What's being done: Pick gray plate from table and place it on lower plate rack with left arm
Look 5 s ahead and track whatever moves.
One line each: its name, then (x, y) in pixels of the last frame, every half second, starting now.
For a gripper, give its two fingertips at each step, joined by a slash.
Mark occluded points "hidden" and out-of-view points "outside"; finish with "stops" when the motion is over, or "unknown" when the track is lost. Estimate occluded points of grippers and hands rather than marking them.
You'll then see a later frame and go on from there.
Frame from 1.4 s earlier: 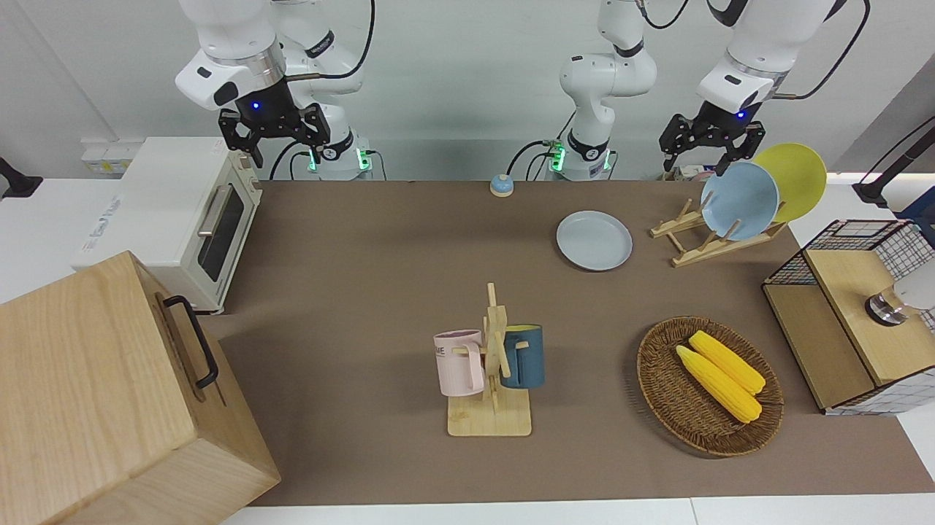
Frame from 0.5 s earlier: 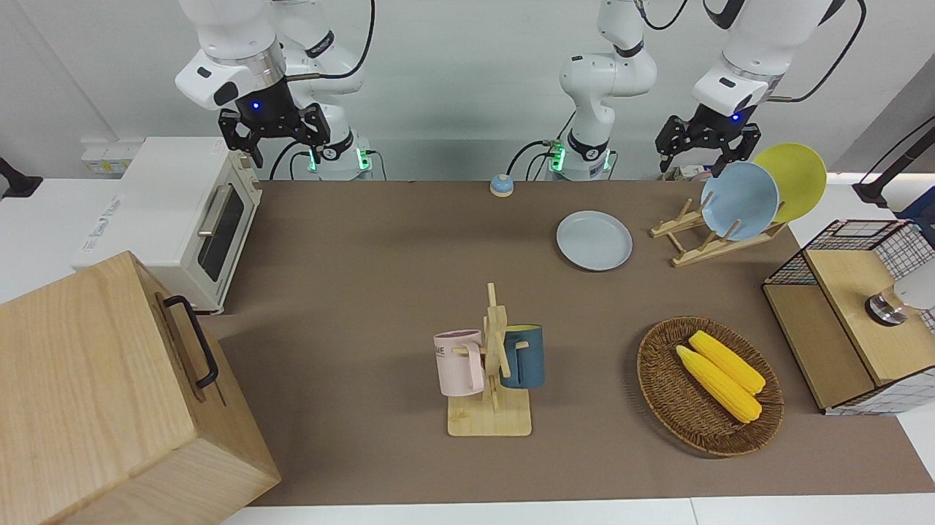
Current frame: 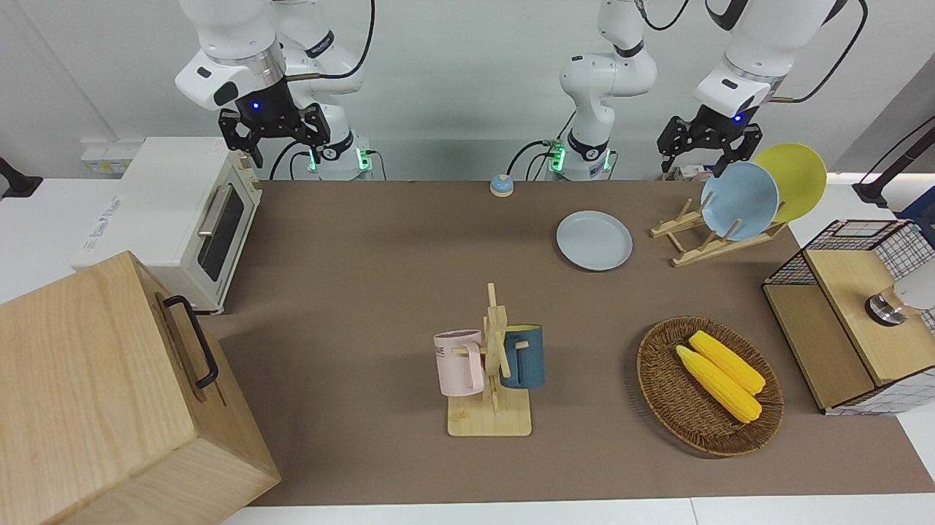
right gripper: (665, 174)/(716, 178) (656, 190)/(704, 194) (647, 206)/(693, 210) (638, 220)/(682, 224) (630, 227)/(672, 231) (622, 234)/(662, 237) (616, 240)/(655, 242) (614, 245)/(651, 248) (615, 250)/(638, 253) (621, 251)/(628, 254) (622, 250)/(627, 253)

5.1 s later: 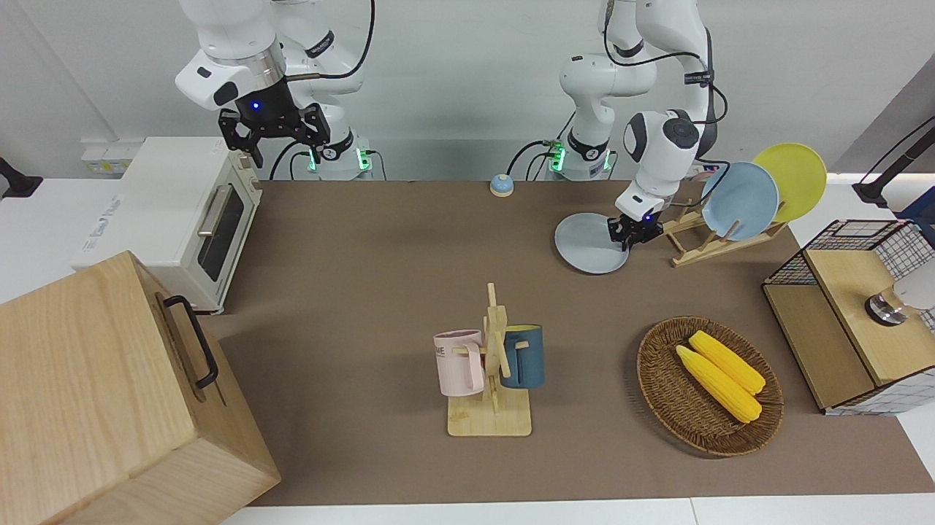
gray plate: (592, 244) (595, 229) (598, 214) (606, 190) (621, 171) (649, 170) (688, 176) (706, 183) (710, 193) (714, 202) (715, 210)
right gripper: (622, 249)/(627, 252) (628, 231)/(632, 234) (633, 213)/(638, 216) (644, 187)/(648, 189) (662, 165)/(666, 166) (682, 156)/(687, 156) (704, 151)/(709, 149) (716, 154)/(720, 151) (720, 164)/(724, 161) (724, 173)/(729, 170) (728, 179)/(732, 175)

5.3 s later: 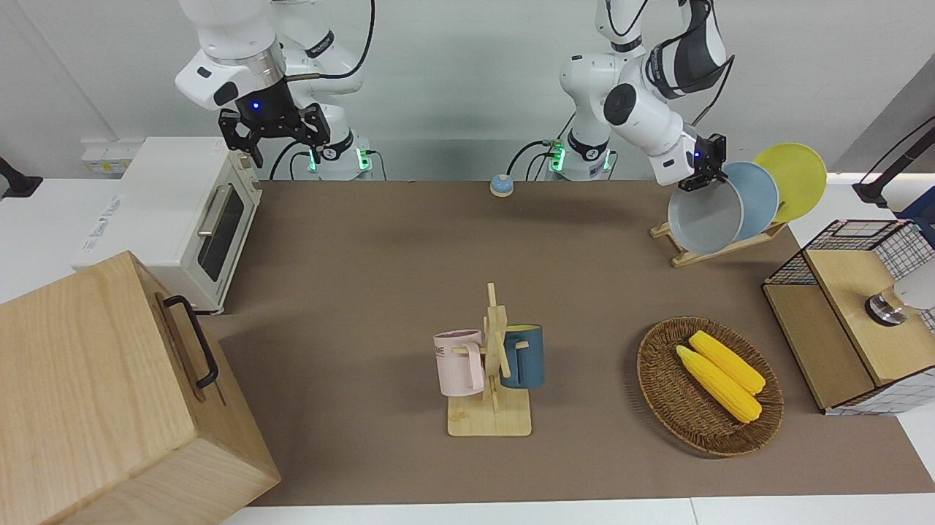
right gripper: (719, 184)/(722, 179) (720, 185)/(723, 181) (721, 185)/(724, 181) (723, 184)/(725, 179) (719, 186)/(726, 175) (711, 192)/(726, 169) (704, 199)/(726, 163) (694, 202)/(720, 167) (684, 205)/(714, 172) (669, 202)/(704, 176) (634, 178)/(684, 174)

